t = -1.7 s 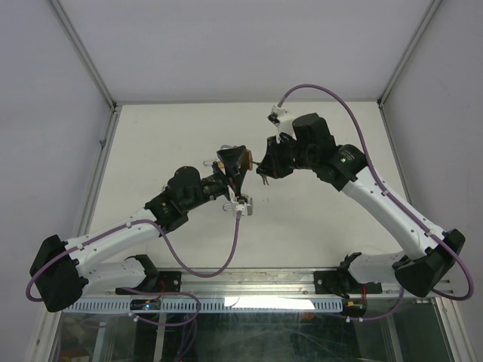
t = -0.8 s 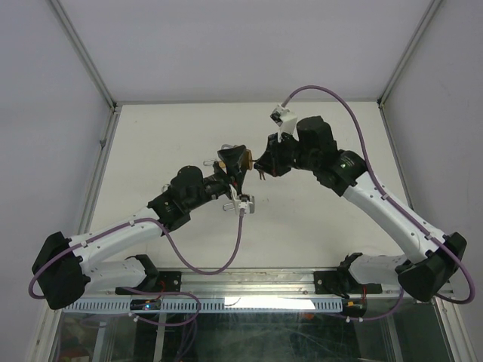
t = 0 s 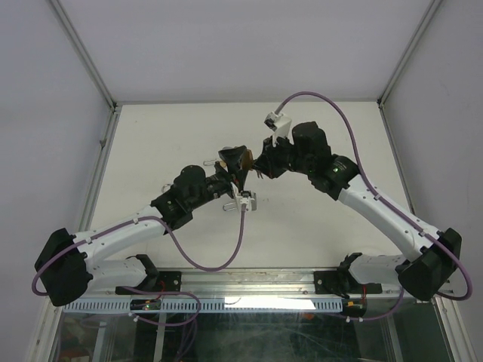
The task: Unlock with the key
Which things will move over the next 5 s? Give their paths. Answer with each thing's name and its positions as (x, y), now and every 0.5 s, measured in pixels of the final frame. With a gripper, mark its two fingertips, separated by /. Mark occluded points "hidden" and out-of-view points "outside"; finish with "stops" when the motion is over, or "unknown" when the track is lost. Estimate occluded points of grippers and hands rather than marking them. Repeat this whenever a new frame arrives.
large brass padlock: (240, 158) (238, 154) (240, 157) (244, 162) (245, 163) (245, 161) (241, 155) (239, 154) (243, 157) (242, 157) (255, 154)
robot's right gripper: (252, 165)/(252, 165) (249, 159)/(249, 158) (247, 172)/(263, 158) (260, 166)/(266, 162) (257, 168)/(259, 167) (258, 168)/(258, 168) (250, 160)/(250, 160) (249, 161)/(249, 161) (254, 163)/(263, 159) (241, 166)/(250, 159) (243, 158)/(245, 157)

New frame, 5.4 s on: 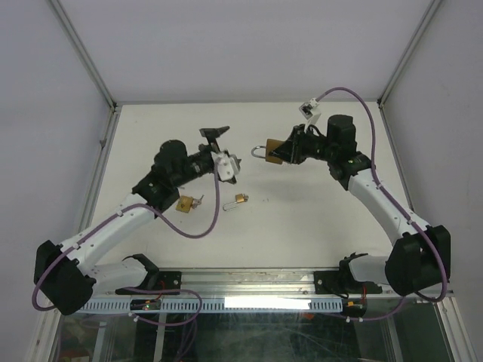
large brass padlock: (271, 152) (266, 155) (265, 167) (272, 188) (278, 197) (280, 193) stops
silver keys on a ring: hidden hidden (285, 172) (289, 189) (295, 194) (295, 188) stops
robot's left gripper: (229, 128)/(241, 159) (244, 154)/(246, 181) (253, 176)/(254, 177) (256, 194)/(264, 203) (250, 181)/(258, 191) (223, 150)/(239, 162) (139, 159)/(164, 153) (134, 191)/(160, 185) (136, 182)/(161, 176) (148, 175)/(172, 174) (151, 170)/(174, 171)
robot's right gripper: (268, 153)/(270, 152) (264, 157)/(264, 156) (263, 161)/(263, 160) (269, 190)/(271, 191) (277, 191)/(281, 194) (290, 163)/(309, 165) (326, 143)/(353, 142) (325, 181)/(349, 185) (321, 169)/(344, 170) stops

